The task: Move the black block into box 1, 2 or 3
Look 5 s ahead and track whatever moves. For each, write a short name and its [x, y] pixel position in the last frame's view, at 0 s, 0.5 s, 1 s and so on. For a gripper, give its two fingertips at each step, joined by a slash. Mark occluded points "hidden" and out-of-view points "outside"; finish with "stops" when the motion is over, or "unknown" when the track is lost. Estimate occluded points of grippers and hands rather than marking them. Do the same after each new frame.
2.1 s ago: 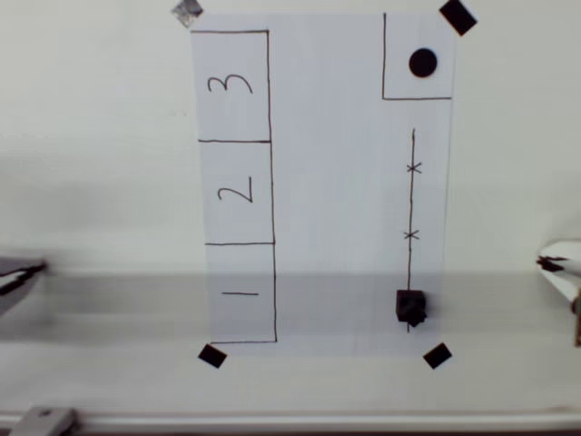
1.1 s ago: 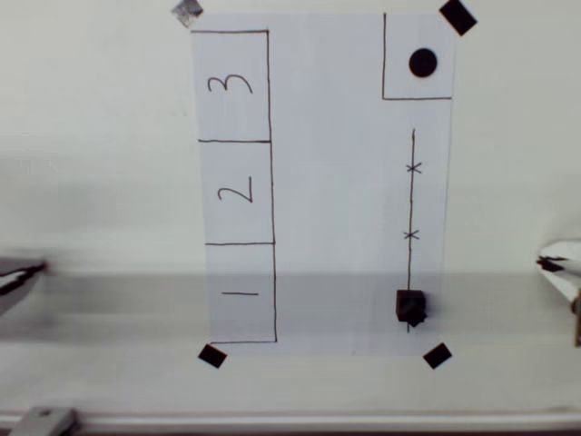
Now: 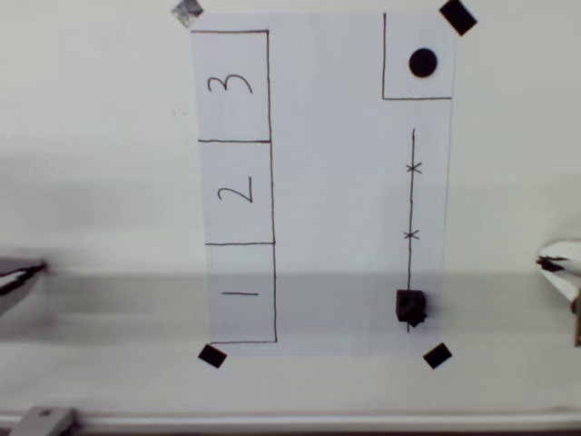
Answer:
right gripper: [539, 258]/[537, 263] [539, 258]/[537, 263] [534, 255]/[532, 264] [526, 262]/[525, 279] [492, 286]/[491, 311] [453, 266]/[453, 317] [435, 270]/[440, 325] [416, 280]/[425, 333] [402, 277]/[413, 329] [402, 277]/[412, 325] [410, 290]/[415, 325]

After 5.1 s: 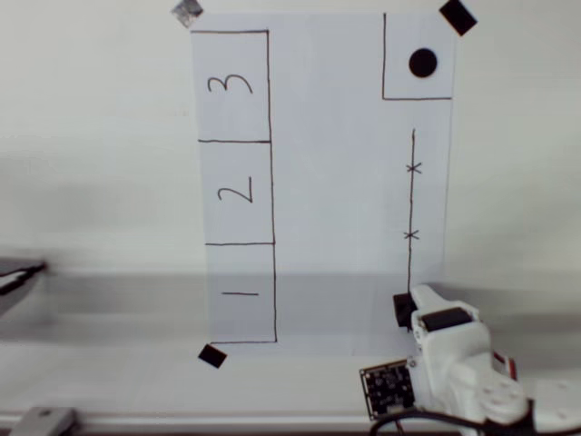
black block: [409, 311] [392, 327] [330, 329] [292, 323] [270, 313] [249, 303] [239, 295] [235, 292] stops
right gripper: [411, 292]/[416, 325] [395, 307]/[401, 341] [335, 309]/[340, 343] [298, 304]/[302, 337] [276, 294]/[280, 326] [255, 284]/[258, 316] [248, 270]/[251, 313] [254, 266]/[257, 318] [278, 304]/[281, 351] [360, 317]/[360, 342] [443, 329]/[440, 334]

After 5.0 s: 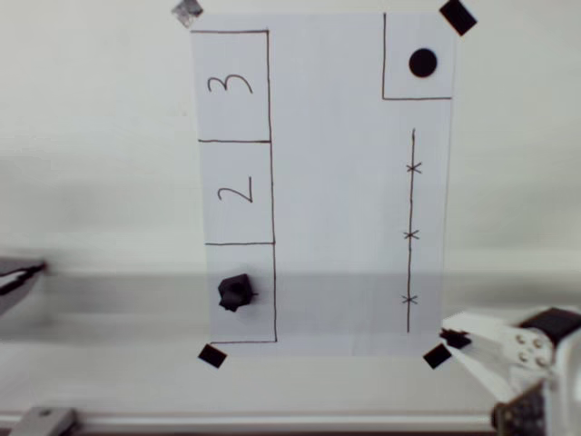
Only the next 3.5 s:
right gripper: [443, 329]/[440, 334] [489, 303]/[487, 309] [510, 275]/[507, 281] [510, 268]/[507, 274] [532, 260]/[530, 265] [539, 258]/[537, 263] stops

